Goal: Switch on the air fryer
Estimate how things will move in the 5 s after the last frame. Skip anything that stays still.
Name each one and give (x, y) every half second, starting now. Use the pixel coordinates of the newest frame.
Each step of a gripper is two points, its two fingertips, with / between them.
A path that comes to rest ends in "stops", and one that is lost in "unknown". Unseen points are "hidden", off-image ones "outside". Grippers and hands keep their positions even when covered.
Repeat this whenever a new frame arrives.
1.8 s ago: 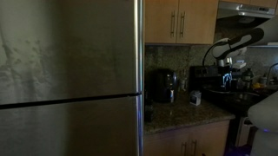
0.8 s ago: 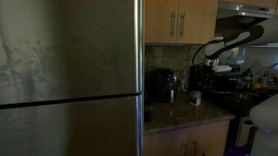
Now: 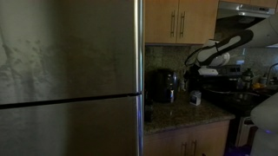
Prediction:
gripper: (194, 82)/(185, 82) (191, 81)/(182, 80) (182, 82)/(173, 81) (180, 84)/(171, 83) (179, 82)/(170, 82) (179, 81)/(170, 81) (177, 82)/(168, 82) (177, 82)/(168, 82) (176, 84)/(167, 84) (177, 86)/(168, 87) (175, 86)/(165, 87)

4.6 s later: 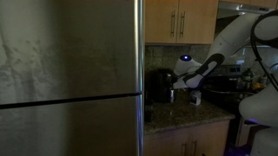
gripper: (177, 87)/(168, 88) (175, 86)/(165, 87) (175, 86)/(165, 87) (175, 86)/(165, 87) (175, 86)/(165, 86) (174, 86)/(165, 86) (173, 81)/(164, 84) (173, 83)/(164, 85) (173, 86)/(164, 88) (170, 85)/(161, 87) (169, 84)/(161, 87)

